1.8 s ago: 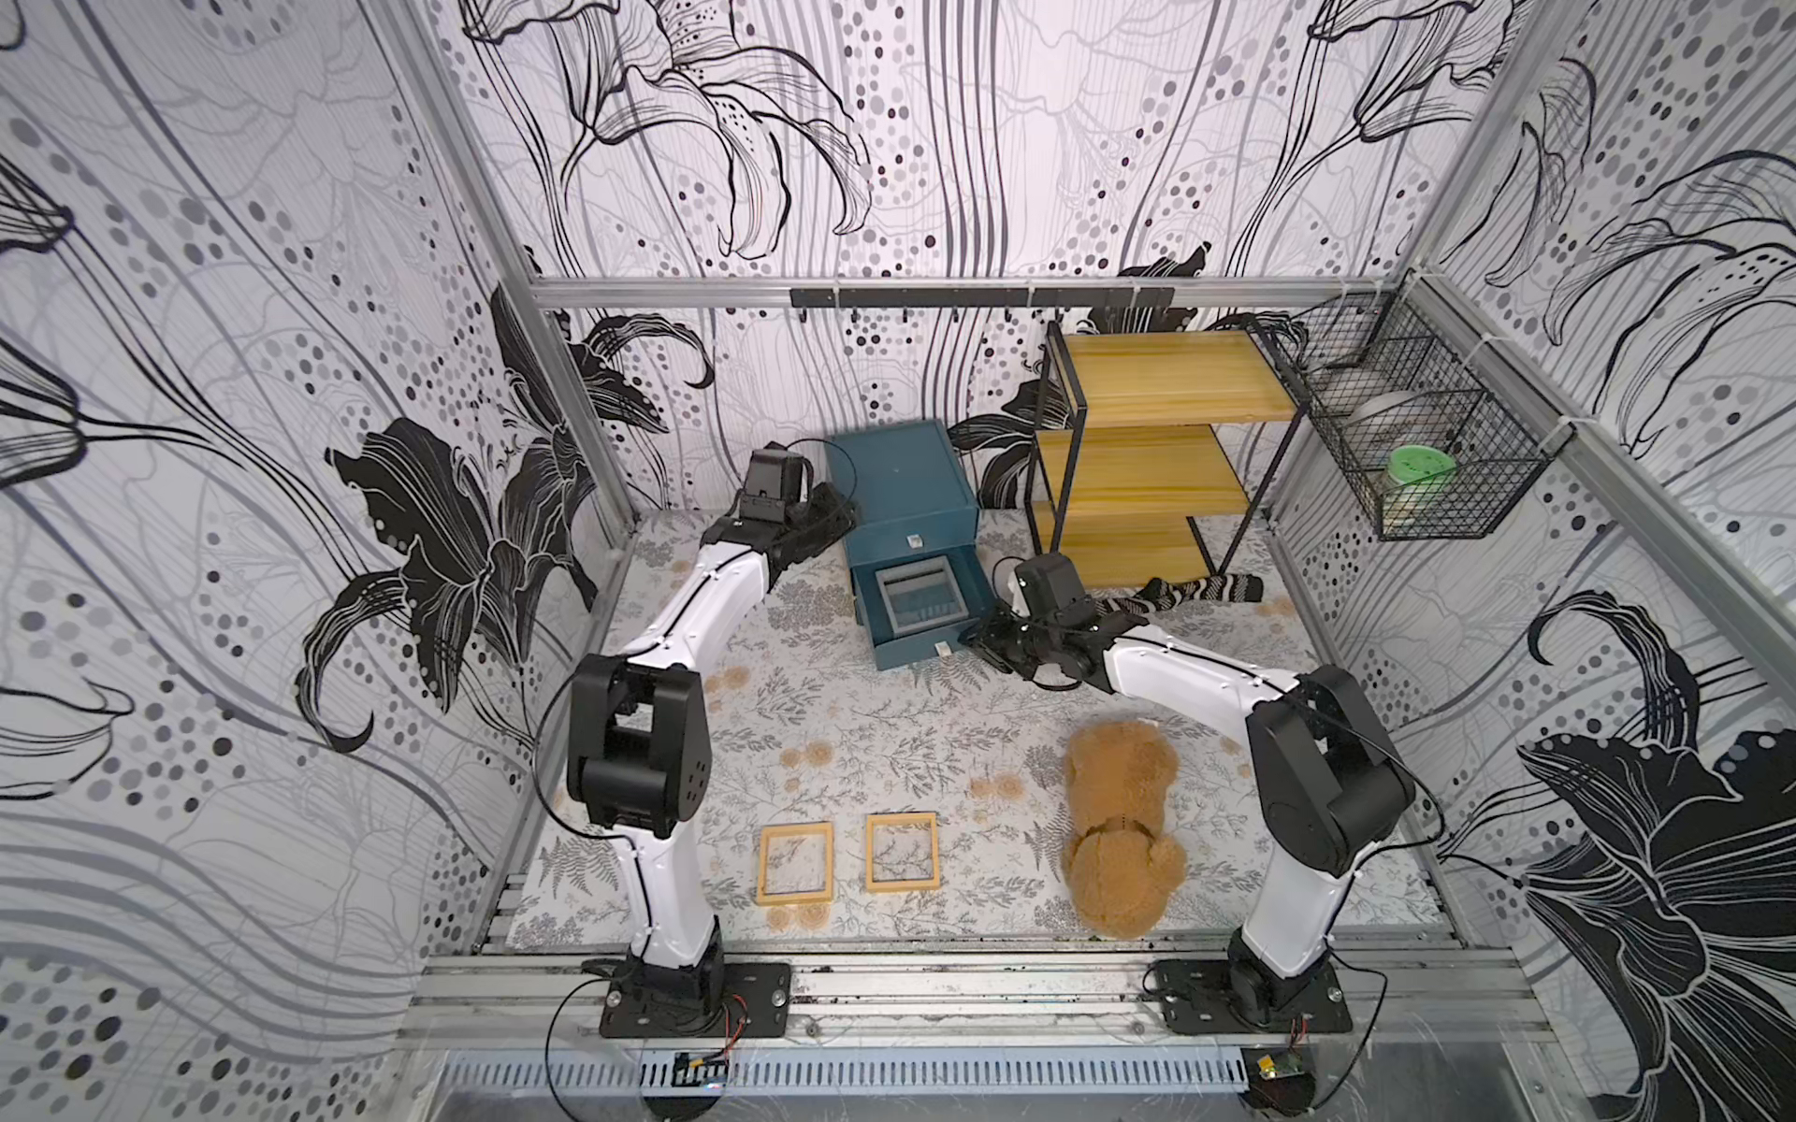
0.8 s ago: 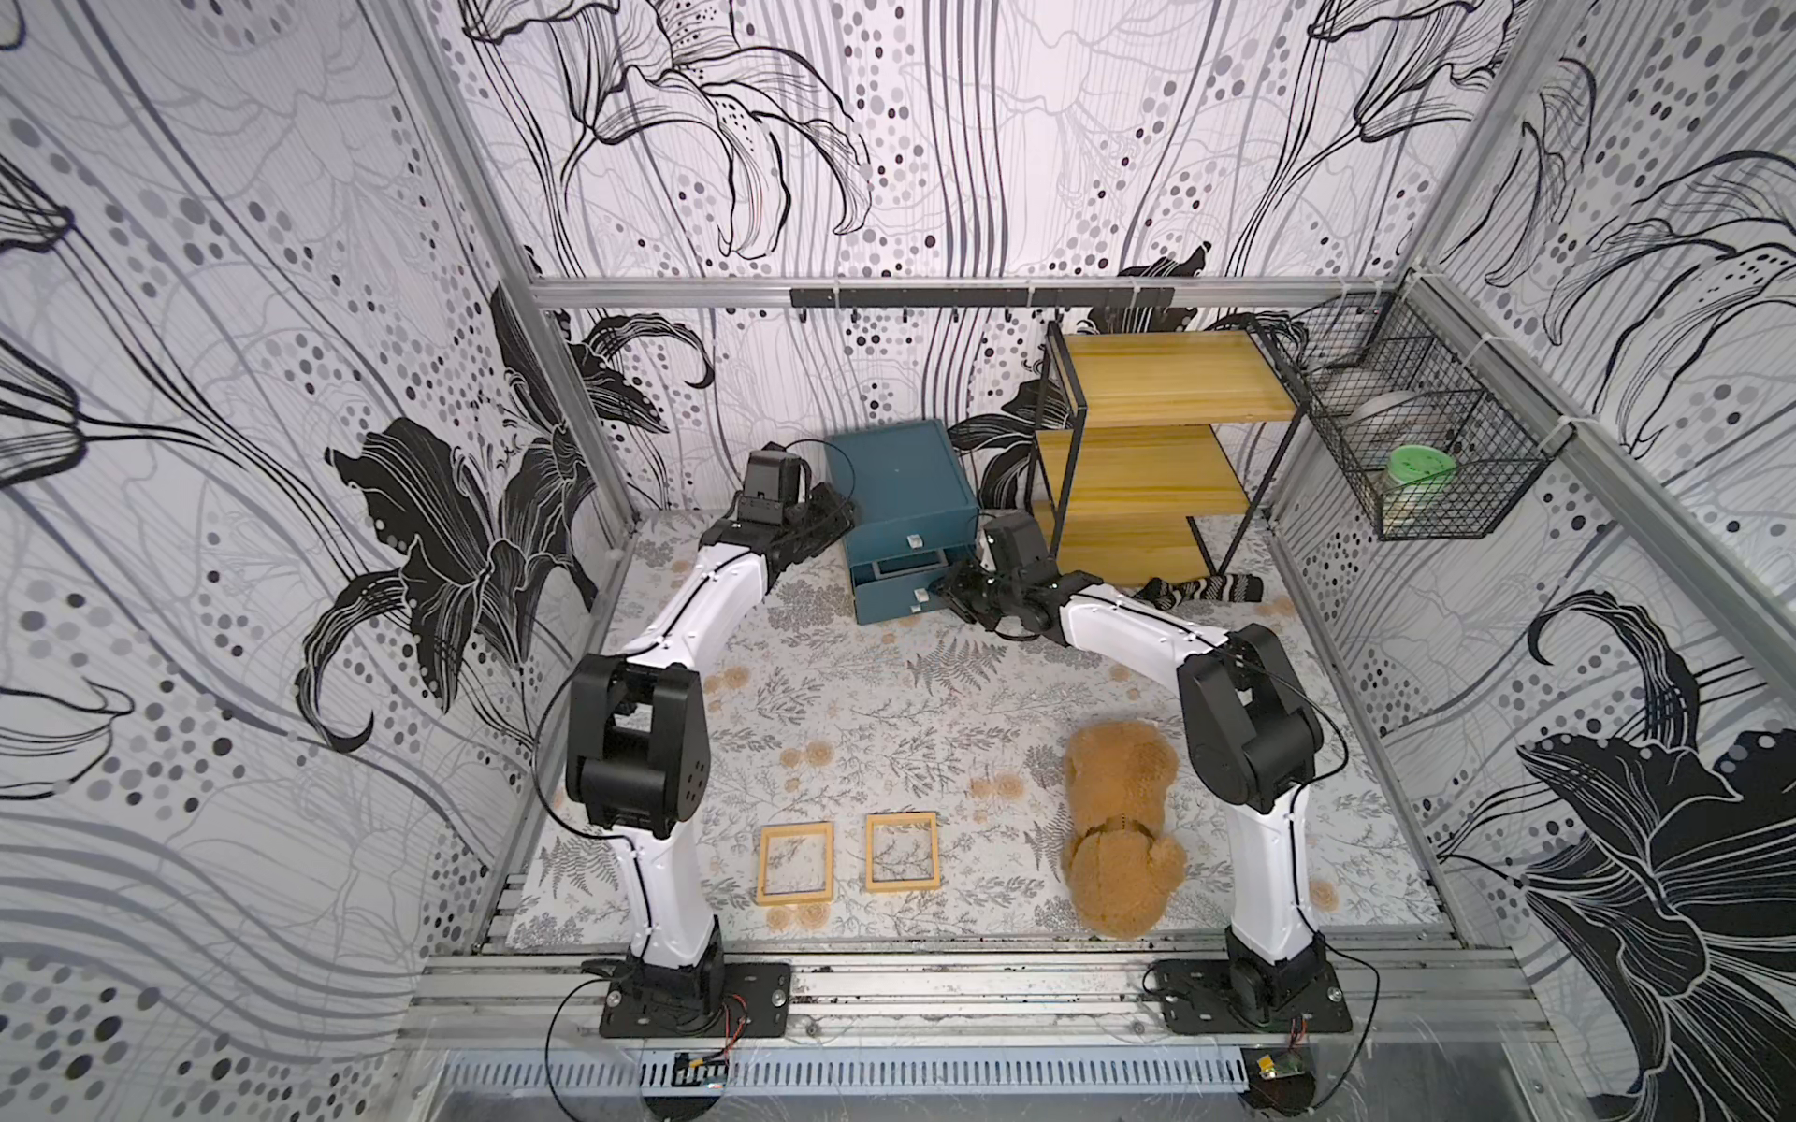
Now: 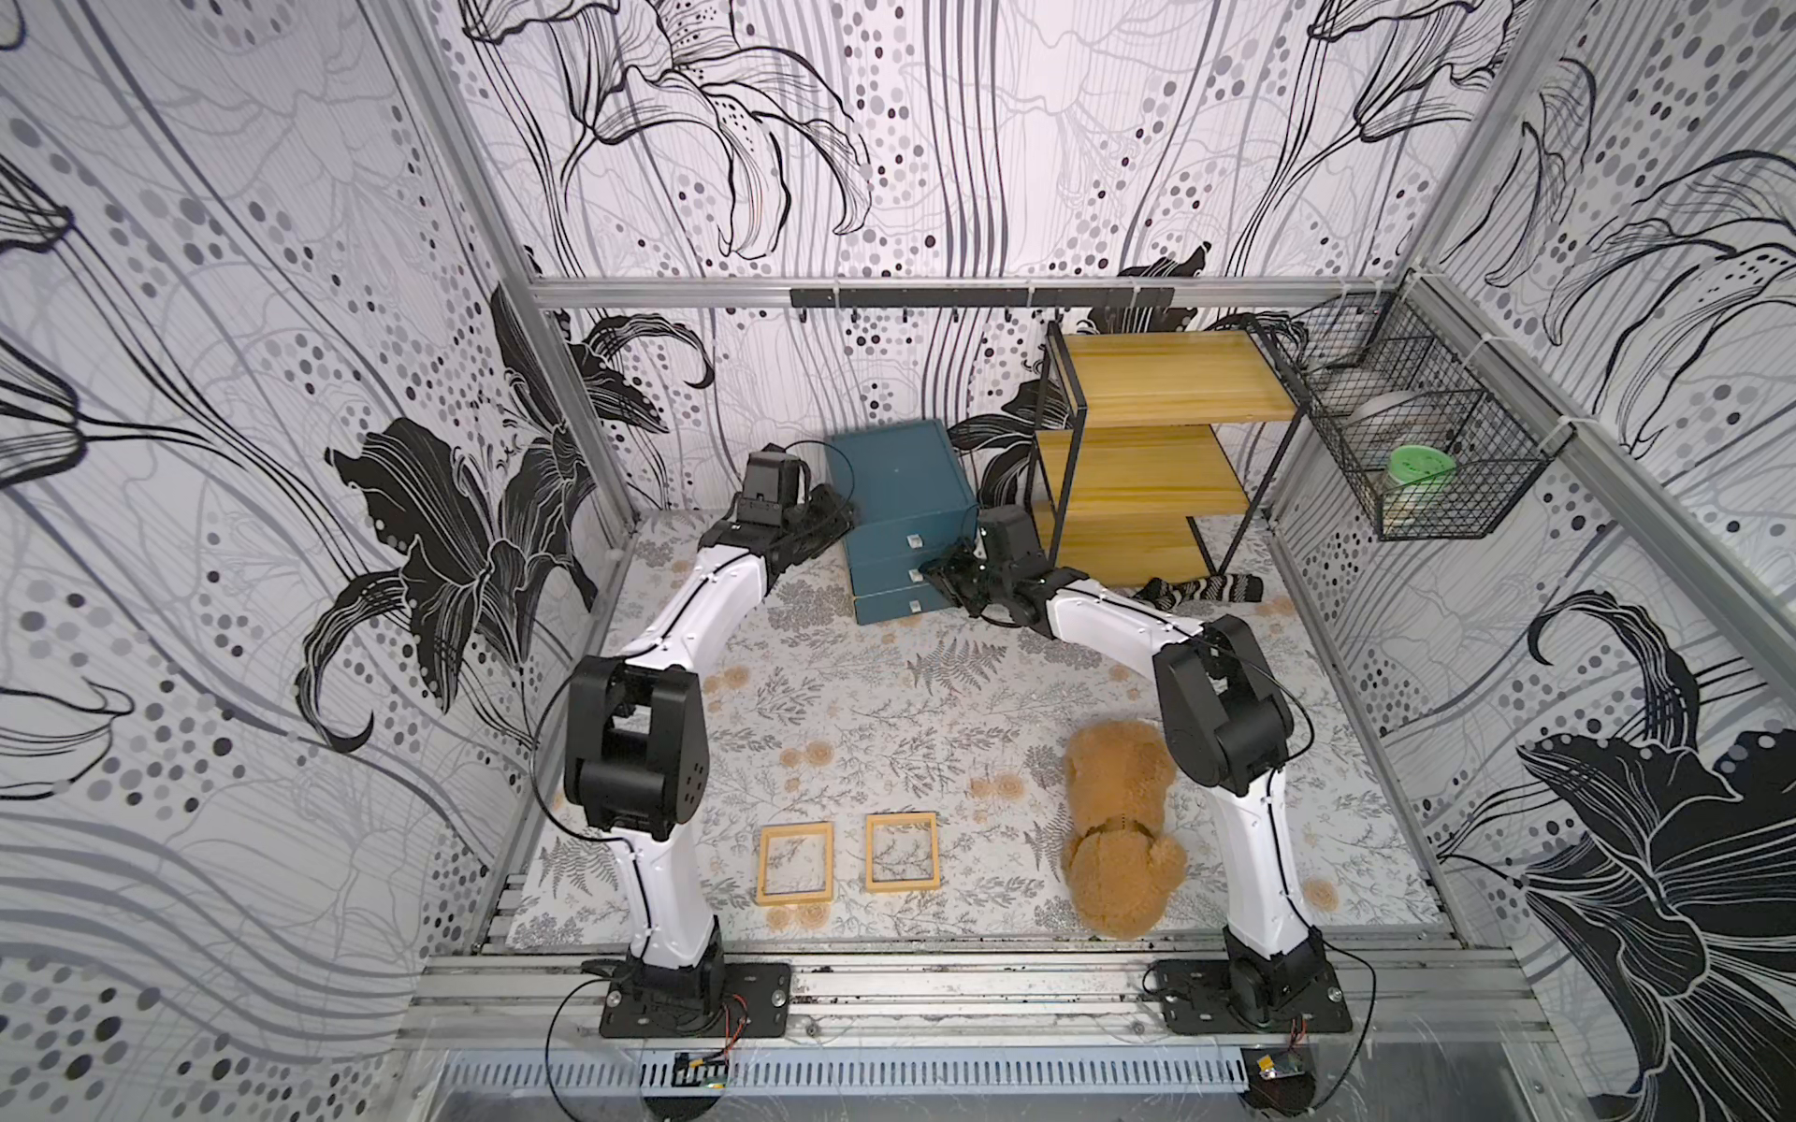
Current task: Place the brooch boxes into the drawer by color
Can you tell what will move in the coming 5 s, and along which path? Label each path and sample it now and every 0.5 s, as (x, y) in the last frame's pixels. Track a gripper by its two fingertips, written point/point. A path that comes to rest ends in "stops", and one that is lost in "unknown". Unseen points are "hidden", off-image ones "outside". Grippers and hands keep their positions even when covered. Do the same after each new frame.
teal bottom drawer: (909, 581) (909, 581) (909, 581) (909, 581) (909, 581) (909, 581) (913, 594) (919, 618) (924, 633) stops
right gripper: (920, 575)/(926, 567) (929, 586)/(934, 578) (932, 609)/(937, 595) (915, 609)/(920, 592) (913, 606)/(920, 596) (914, 605)/(920, 597) (921, 625)/(927, 616) (932, 656)/(937, 648) (938, 676)/(944, 668) (942, 683)/(947, 671) (956, 681)/(960, 662)

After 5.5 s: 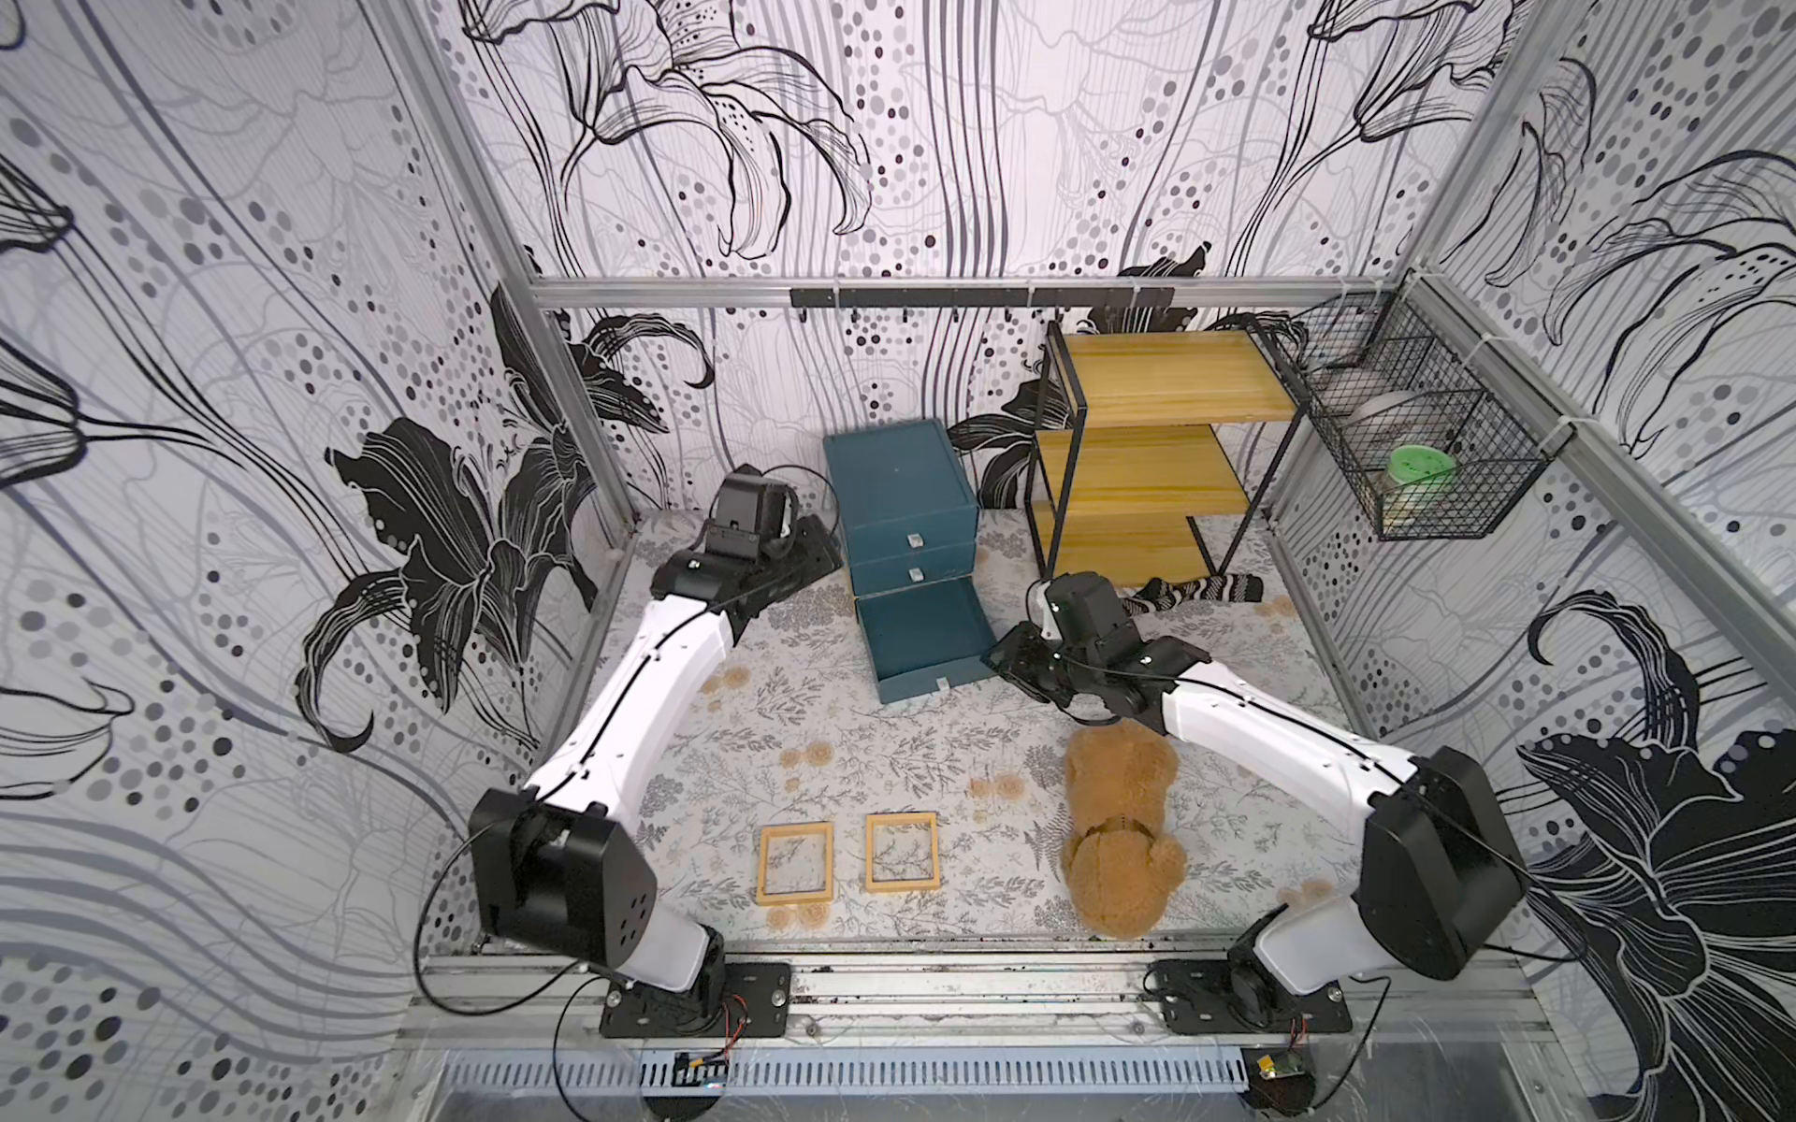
orange brooch box: (901, 850) (901, 850) (901, 850) (901, 850) (901, 850) (901, 850) (910, 837) (928, 781) (939, 696) (934, 631) (930, 631)
left gripper: (825, 530)/(839, 555) (837, 680)/(856, 705) (853, 830)/(876, 853) (863, 841)/(885, 868) (870, 849)/(890, 872) (879, 856)/(890, 871) (890, 844)/(899, 855) (909, 786)/(917, 797) (923, 701)/(932, 712) (923, 634)/(932, 645) (921, 634)/(929, 645)
right gripper: (988, 662)/(996, 645) (1001, 711)/(1010, 694) (1010, 760)/(1019, 746) (1013, 763)/(1019, 749) (1013, 763)/(1019, 749) (1013, 763)/(1019, 749) (1013, 763)/(1019, 749) (1018, 749)/(1024, 736) (1028, 722)/(1033, 710) stops

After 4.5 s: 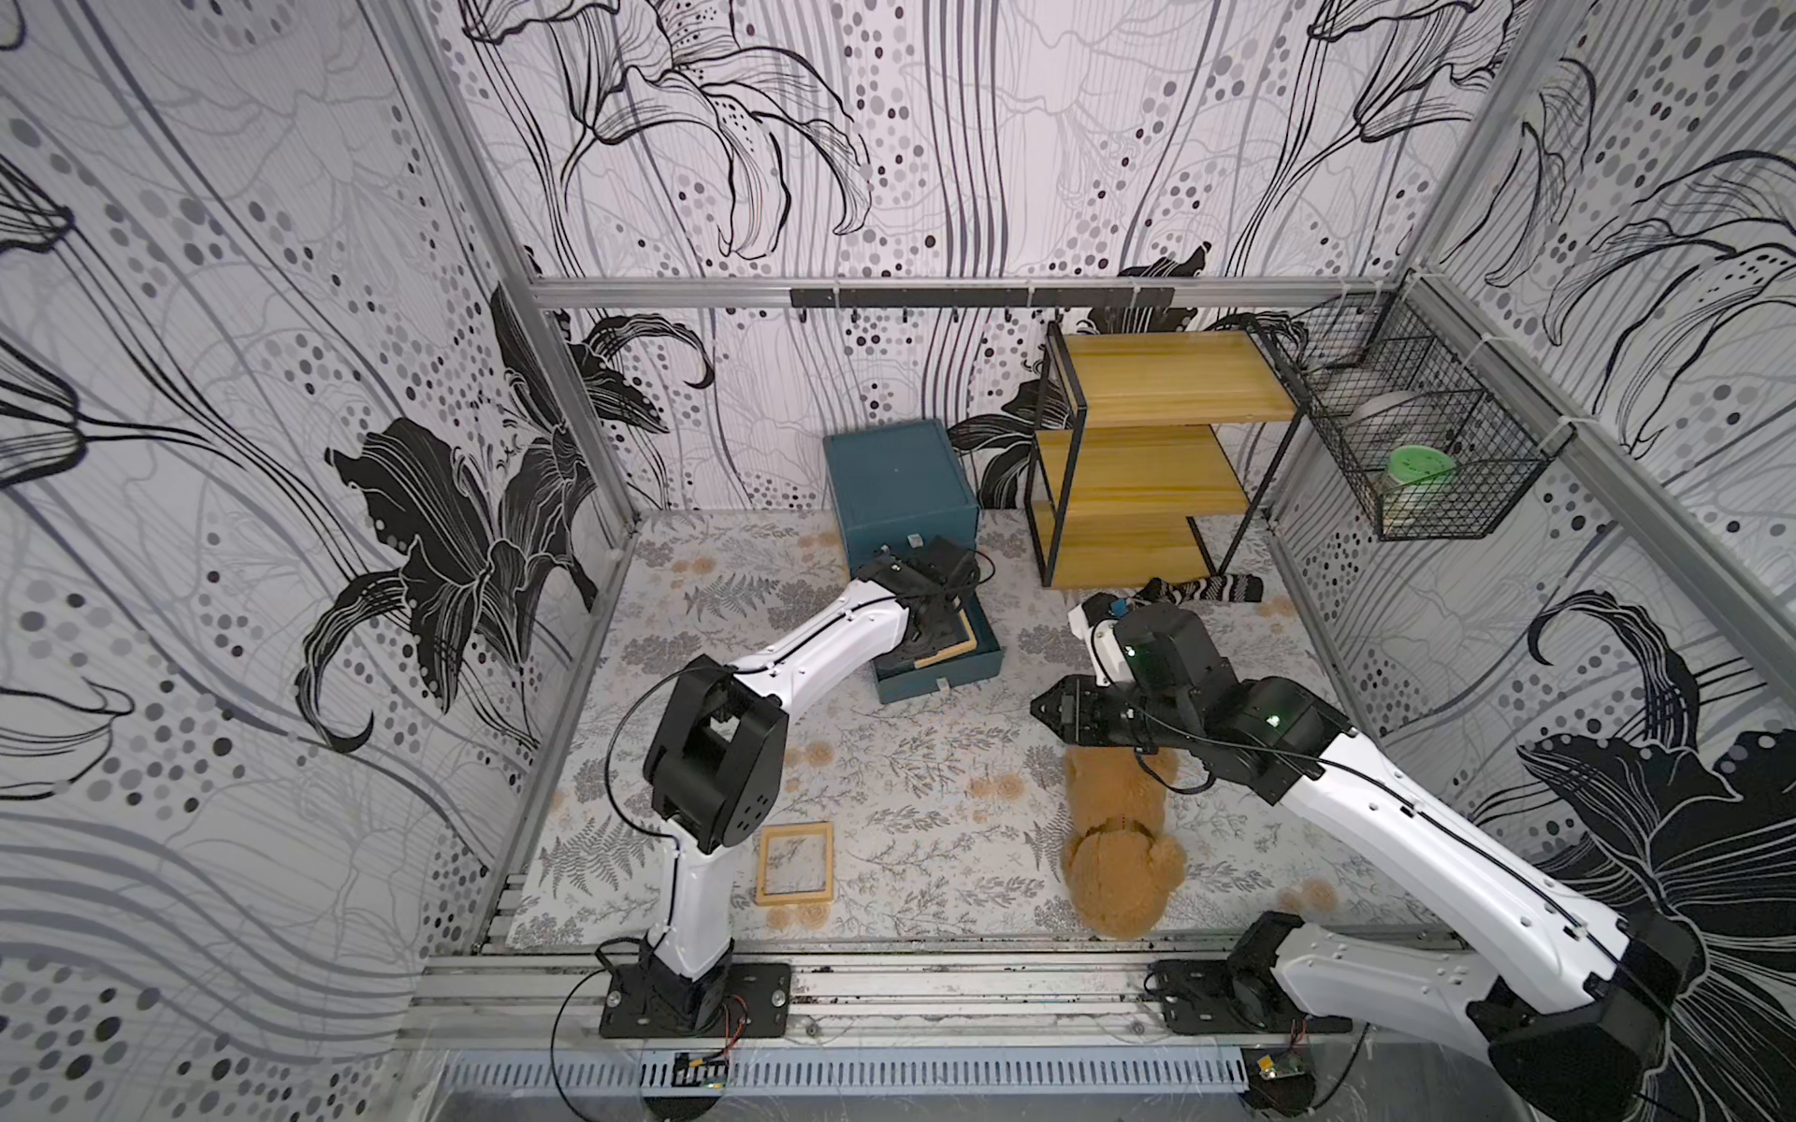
left gripper: (923, 634)/(932, 645) (921, 634)/(930, 645) (919, 636)/(933, 649) (918, 639)/(940, 653) (918, 620)/(942, 636) (891, 639)/(918, 655) (830, 736)/(859, 752) (804, 833)/(837, 845) (800, 864)/(829, 875) (804, 872)/(826, 881) (808, 878)/(822, 883)
right gripper: (1030, 712)/(1036, 701) (1034, 710)/(1040, 699) (1036, 710)/(1041, 698) (1036, 710)/(1041, 698) (1032, 711)/(1038, 700) (1024, 722)/(1030, 712) (1014, 748)/(1019, 739) (1015, 769)/(1021, 758) stops

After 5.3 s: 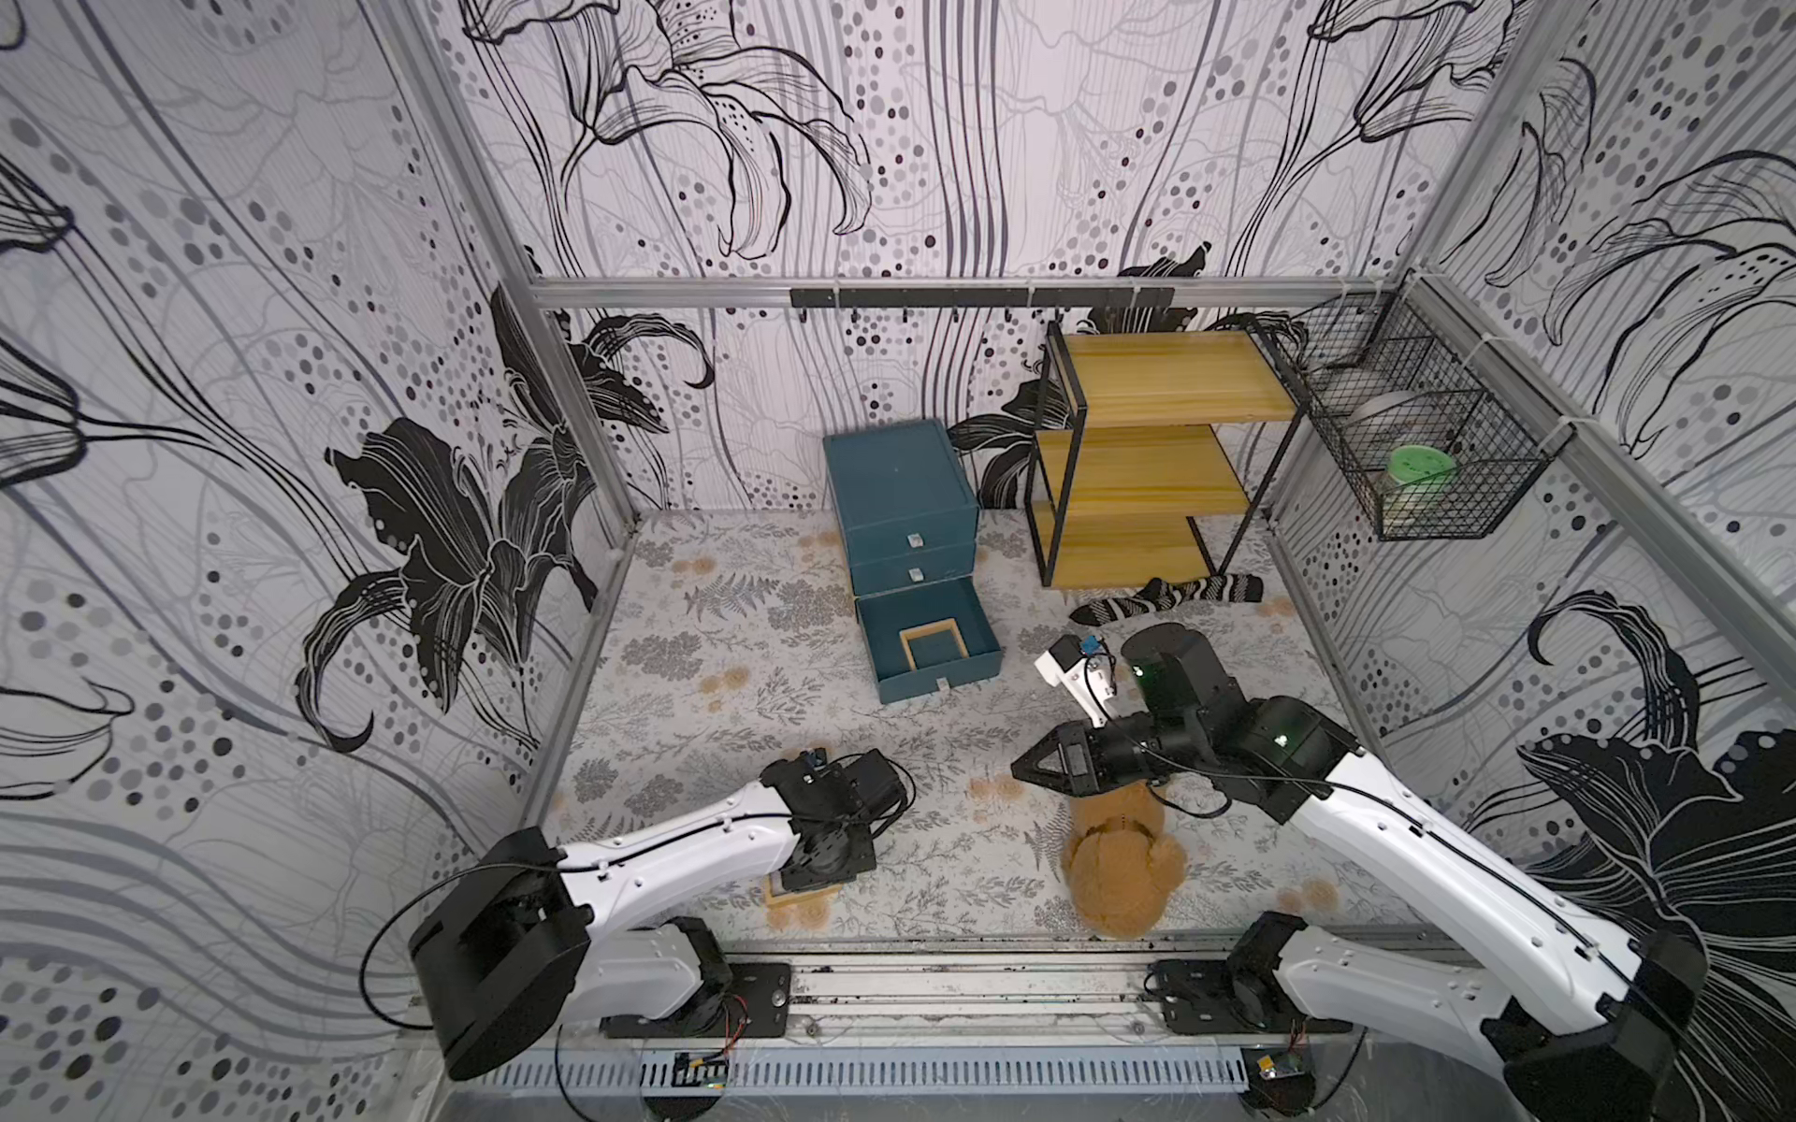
orange brooch box: (803, 858) (881, 763) (898, 690) (918, 648) (927, 633) stops
left gripper: (819, 867)/(834, 872) (898, 766)/(912, 771) (918, 687)/(932, 693) (936, 643)/(950, 649) (944, 627)/(958, 633) (946, 629)/(960, 635) (948, 631)/(962, 636) (948, 631)/(965, 637) (946, 626)/(974, 634) (937, 569)/(968, 575) (881, 513)/(893, 533)
right gripper: (1010, 774)/(1016, 763) (1013, 752)/(1019, 741) (1038, 712)/(1044, 701) (1050, 692)/(1056, 681) (1055, 684)/(1061, 673) (1055, 684)/(1061, 673) (1055, 684)/(1061, 673) (1055, 684)/(1061, 673) (1052, 687)/(1058, 676) (1055, 690)/(1061, 682) (1041, 698)/(1047, 687)

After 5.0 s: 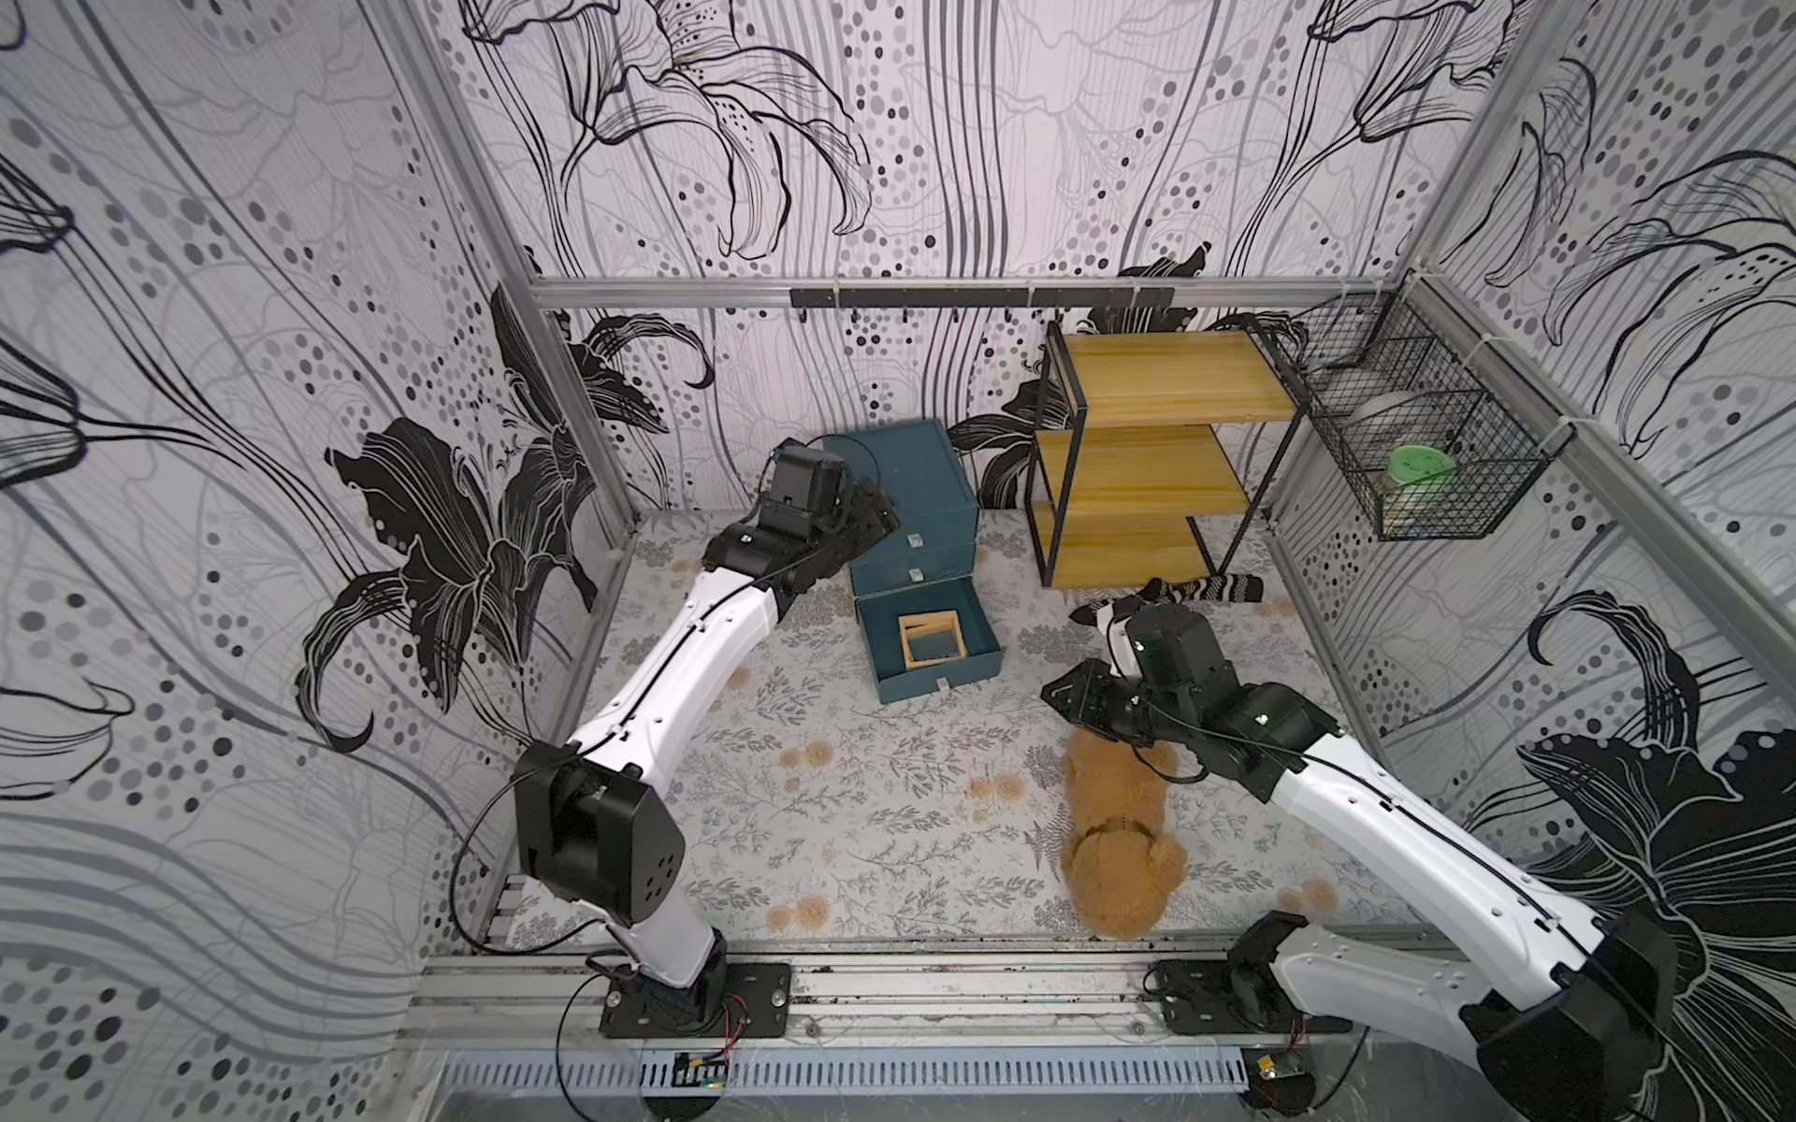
teal bottom drawer: (929, 640) (929, 640) (929, 640) (929, 640) (929, 640) (929, 640) (928, 640) (925, 637) (922, 629) (917, 613) (910, 593)
left gripper: (881, 513)/(892, 533) (865, 503)/(873, 519) (855, 499)/(860, 512) stops
right gripper: (1041, 698)/(1047, 687) (1029, 700)/(1034, 691) (1012, 702)/(1018, 694) (992, 709)/(997, 700) (967, 708)/(973, 699) (947, 700)/(952, 692) (936, 691)/(941, 682) (931, 681)/(937, 673) (930, 669)/(935, 661) (924, 648)/(930, 640) (916, 620)/(922, 611)

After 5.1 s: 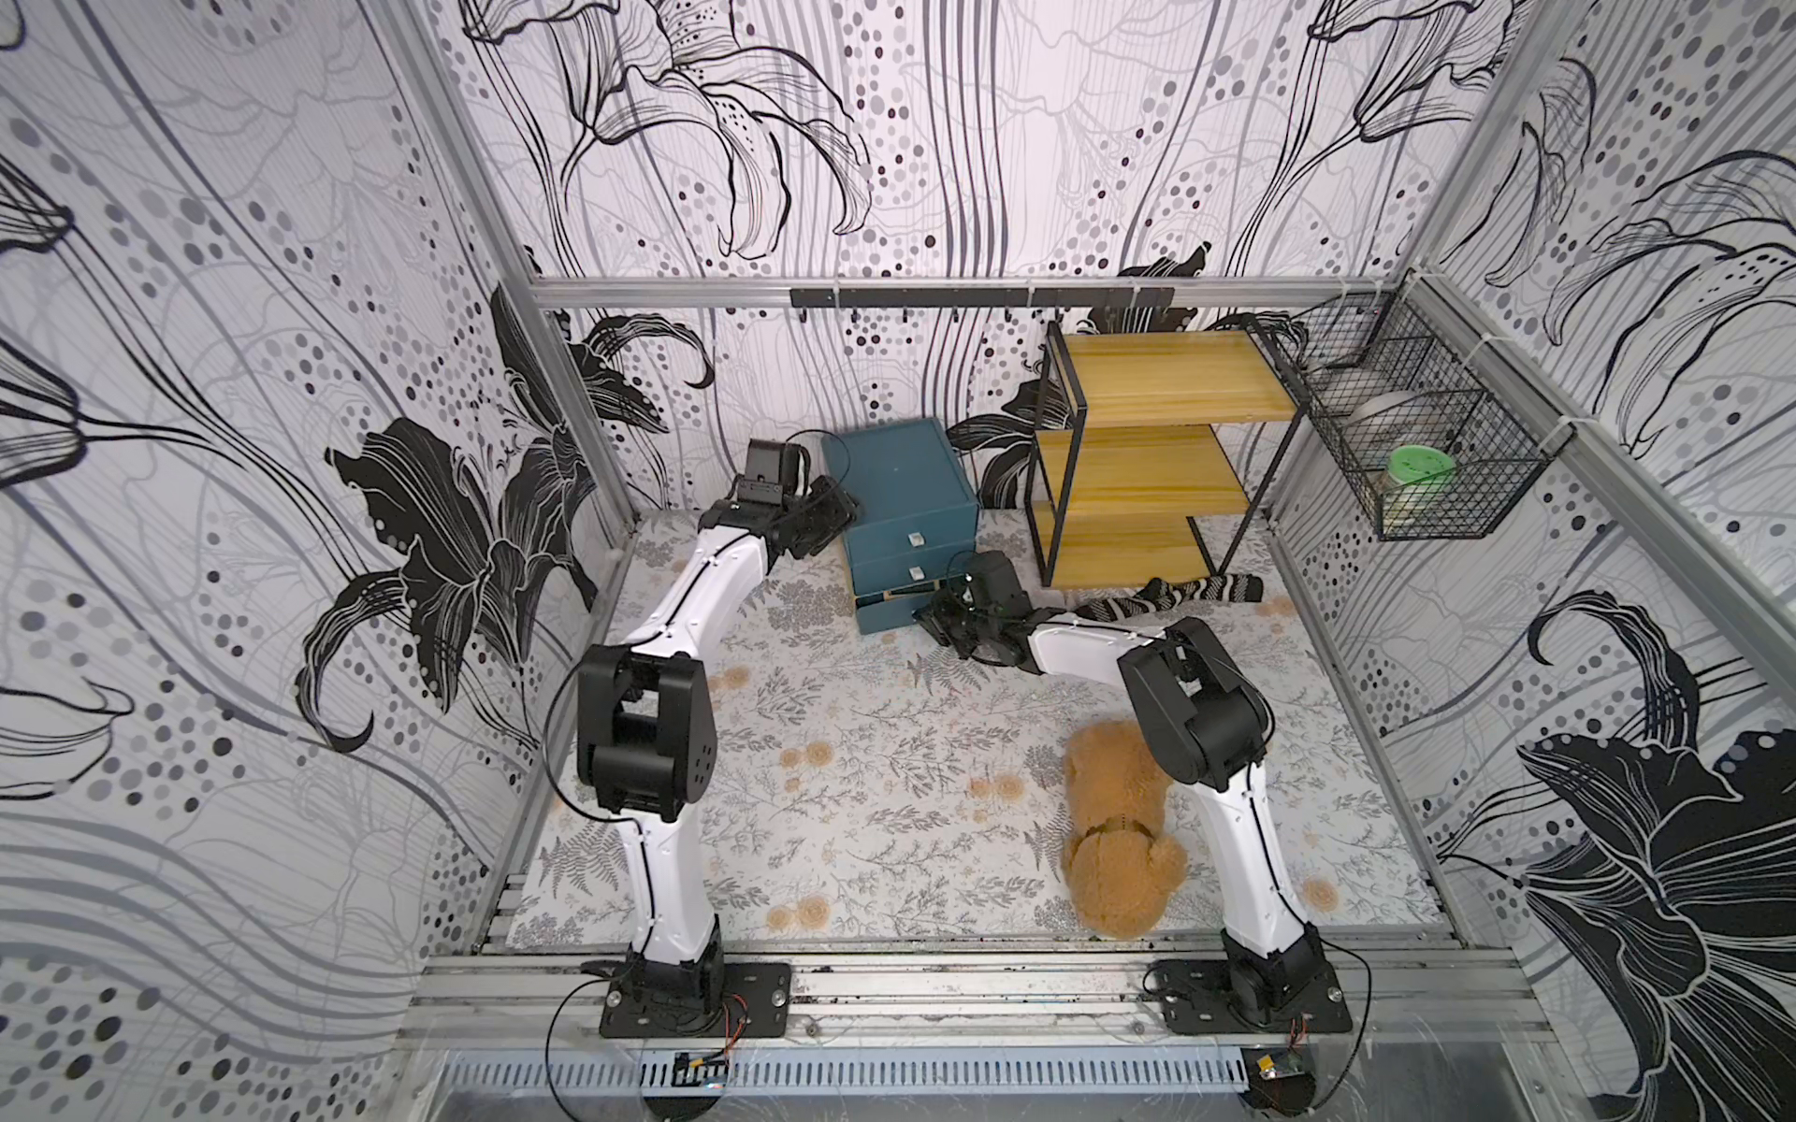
left gripper: (850, 505)/(856, 516) (850, 505)/(856, 516) (850, 504)/(856, 516) (850, 502)/(856, 516) (791, 490)/(822, 525) (739, 598)/(786, 624) (648, 701)/(732, 673) (690, 670)/(763, 654) (679, 656)/(755, 642) stops
right gripper: (915, 614)/(920, 606) (912, 606)/(918, 597) (912, 606)/(918, 597) (915, 606)/(920, 595) (984, 545)/(1012, 522) (1127, 610)/(1181, 581) (1193, 698)/(1302, 710) (1215, 704)/(1299, 724) (1193, 676)/(1274, 698) (1193, 665)/(1283, 690) (1176, 673)/(1263, 693)

